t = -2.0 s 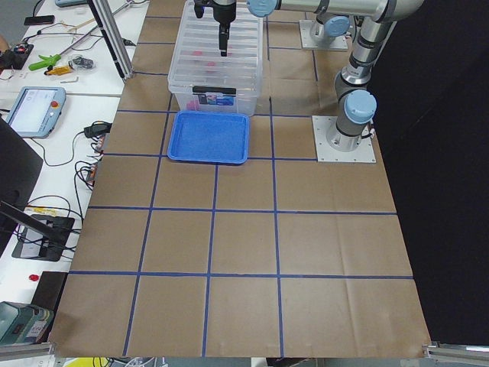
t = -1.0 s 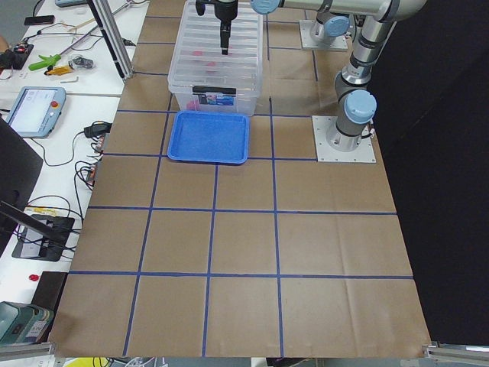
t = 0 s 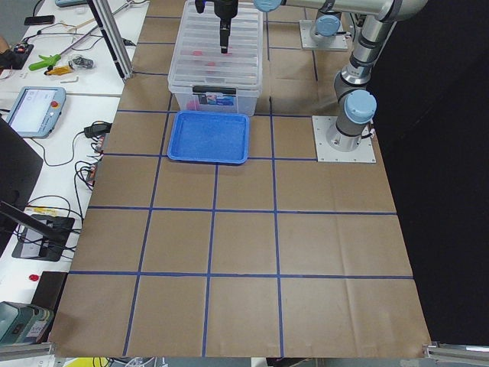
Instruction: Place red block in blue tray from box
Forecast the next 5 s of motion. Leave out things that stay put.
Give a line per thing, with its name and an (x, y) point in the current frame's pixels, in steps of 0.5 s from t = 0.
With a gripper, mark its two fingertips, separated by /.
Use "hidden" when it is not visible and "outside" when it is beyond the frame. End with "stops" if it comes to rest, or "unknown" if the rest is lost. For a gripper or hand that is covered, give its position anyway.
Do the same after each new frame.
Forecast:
clear plastic box lid: (219, 41) (219, 41) (219, 41) (219, 34) (220, 28) (221, 22) (223, 16) (223, 13) stops
robot's left gripper: (224, 53)/(226, 38) (223, 54)/(225, 39) (226, 56)/(227, 40) (226, 53)/(228, 38) (225, 48)/(226, 33) (226, 51)/(229, 36) (226, 56)/(235, 42) (224, 61)/(241, 50) (224, 65)/(244, 59) (219, 72)/(240, 71) (219, 79)/(239, 80)
robot's right gripper: outside (234, 8)/outside (235, 8)/outside (234, 3)/outside outside outside outside outside outside outside outside

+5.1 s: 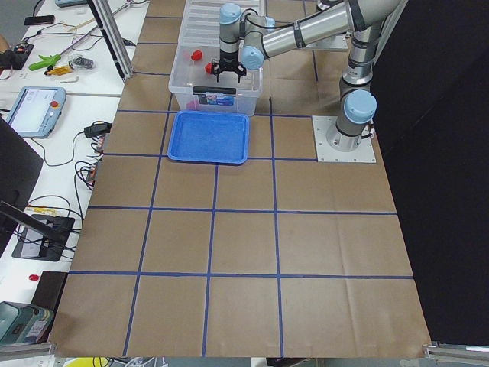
red block: hidden hidden hidden hidden hidden (229, 84) (227, 94) (224, 103) (221, 121) (218, 136) (217, 143)
robot's left gripper: (220, 81)/(239, 82) (221, 87)/(239, 87) (219, 94)/(237, 95) (220, 97)/(233, 98) (223, 95)/(230, 95) (230, 79)/(237, 79) (230, 77)/(238, 77) (223, 101)/(231, 101) (217, 125)/(225, 125) (215, 139)/(223, 139) (210, 138)/(225, 139)

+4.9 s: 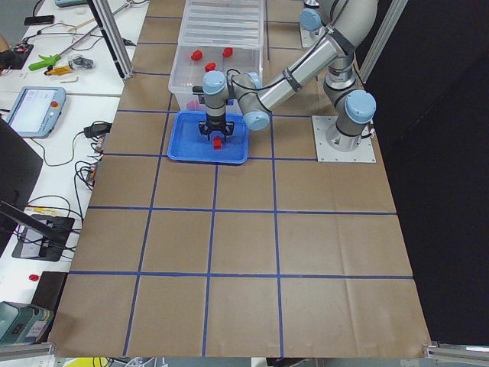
clear plastic box lid: (224, 10) (223, 10) (223, 11) (222, 14) (221, 16) (221, 18) (221, 21) (220, 23) (219, 27) (219, 31) (218, 35)
robot's left gripper: (212, 140)/(224, 140) (208, 125)/(229, 124) (220, 93)/(241, 88) (229, 64)/(248, 54) (230, 58)/(244, 46) (224, 56)/(234, 43) (224, 54)/(231, 41) (227, 54)/(229, 39) (234, 52)/(233, 37) stops

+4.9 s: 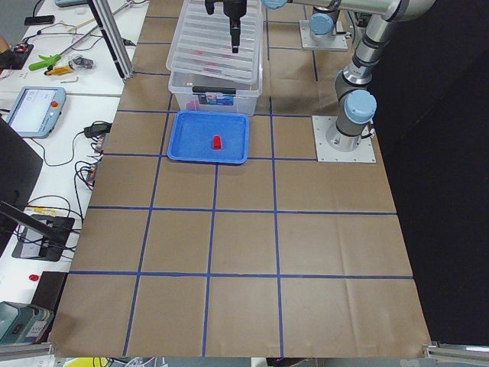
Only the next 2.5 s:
robot's right gripper: outside (235, 2)/outside (235, 4)/outside outside outside outside

